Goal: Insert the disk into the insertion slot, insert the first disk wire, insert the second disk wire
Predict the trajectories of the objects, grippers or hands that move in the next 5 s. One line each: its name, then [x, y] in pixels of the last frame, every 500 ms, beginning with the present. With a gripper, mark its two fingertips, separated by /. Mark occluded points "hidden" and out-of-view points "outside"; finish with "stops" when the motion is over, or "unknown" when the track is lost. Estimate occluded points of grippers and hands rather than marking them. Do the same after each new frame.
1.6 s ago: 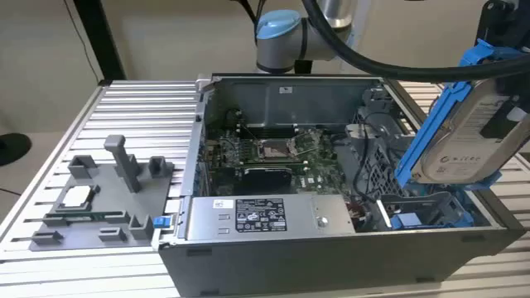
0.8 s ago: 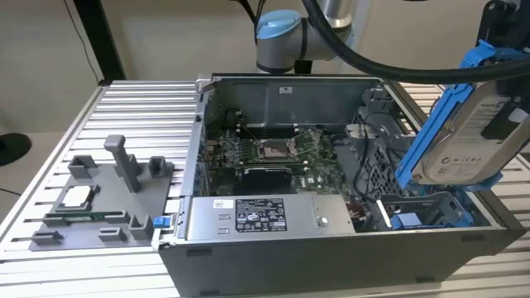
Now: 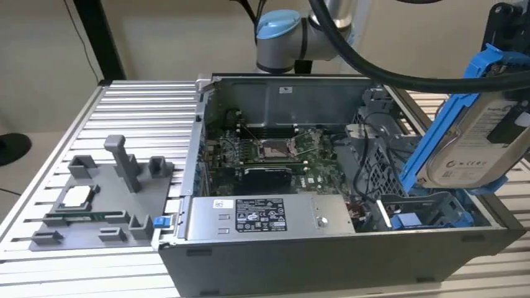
hard disk in blue caddy: [485, 125] [488, 126] [490, 127] [492, 128] [494, 130] [492, 132] [490, 135] [487, 138] [485, 140] [481, 142] [478, 144]
gripper: [487, 131]/[487, 131] [493, 132]/[493, 132] [495, 133]/[495, 133] [494, 135]/[494, 135] [495, 135]/[495, 135] [494, 136]/[494, 136] [492, 139]/[492, 139] [489, 141]/[489, 141] [487, 144]/[487, 144] [483, 147]/[483, 147] [479, 148]/[479, 148]

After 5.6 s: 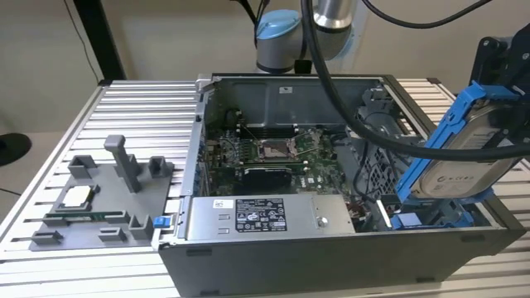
hard disk in blue caddy: [474, 147] [473, 148] [472, 149] [471, 150] [471, 151] [471, 151] [470, 152] [469, 153] [467, 155] stops
gripper: [475, 150]/[475, 150] [473, 151]/[473, 151] [473, 152]/[473, 152] [471, 154]/[471, 154] [471, 155]/[471, 155] [471, 156]/[471, 156] [471, 156]/[471, 156] [470, 157]/[470, 157] [468, 159]/[468, 159] stops

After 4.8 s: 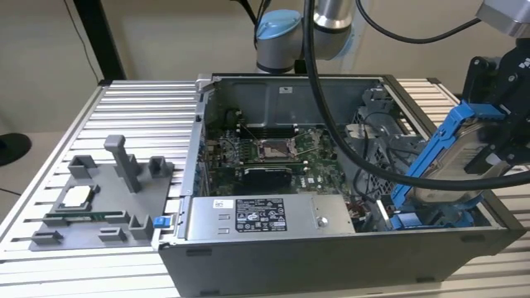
hard disk in blue caddy: [465, 157] [465, 157] [464, 158] [463, 160] [461, 162] [459, 163] [456, 166] [454, 169] [451, 173] [448, 177] [444, 181]
gripper: [465, 161]/[465, 161] [465, 161]/[465, 161] [465, 161]/[465, 161] [465, 160]/[465, 160] [462, 163]/[462, 163] [457, 166]/[457, 166] [454, 168]/[454, 168] [451, 170]/[451, 170] [448, 172]/[448, 172] [445, 176]/[445, 176] [441, 180]/[441, 180]

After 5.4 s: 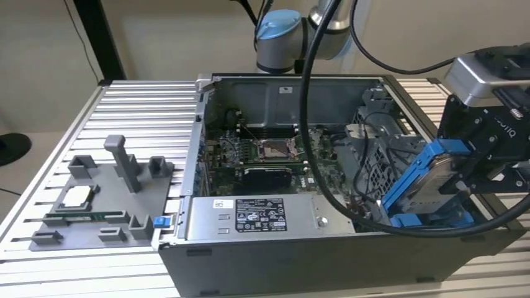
hard disk in blue caddy: [441, 184] [440, 186] [438, 188] [436, 190] [436, 191] [417, 211] [402, 225] stops
gripper: [439, 184]/[439, 184] [436, 188]/[436, 188] [435, 189]/[435, 189] [435, 189]/[435, 189] [435, 189]/[435, 189] [426, 158]/[458, 213] [427, 156]/[459, 212] [431, 150]/[465, 206] [435, 144]/[470, 201] stops

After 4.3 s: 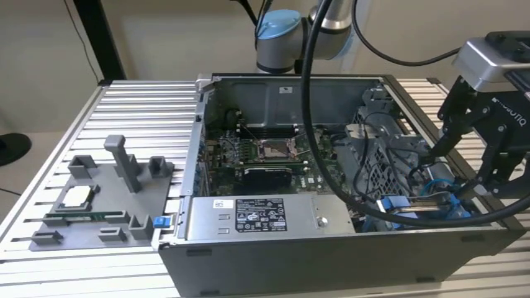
gripper: [435, 143]/[471, 200] [435, 143]/[471, 200] [435, 143]/[471, 199] [434, 141]/[470, 196] [425, 133]/[458, 186] [421, 137]/[457, 186] [415, 133]/[449, 180] stops

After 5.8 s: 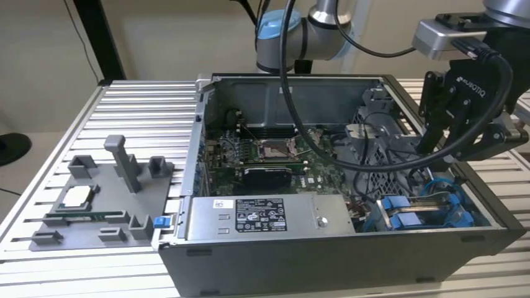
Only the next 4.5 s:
gripper: [417, 133]/[452, 178] [417, 132]/[452, 176] [415, 132]/[450, 176] [414, 132]/[449, 177] [414, 133]/[448, 177] [416, 133]/[450, 178] [416, 134]/[450, 179] [428, 162]/[428, 162] stops

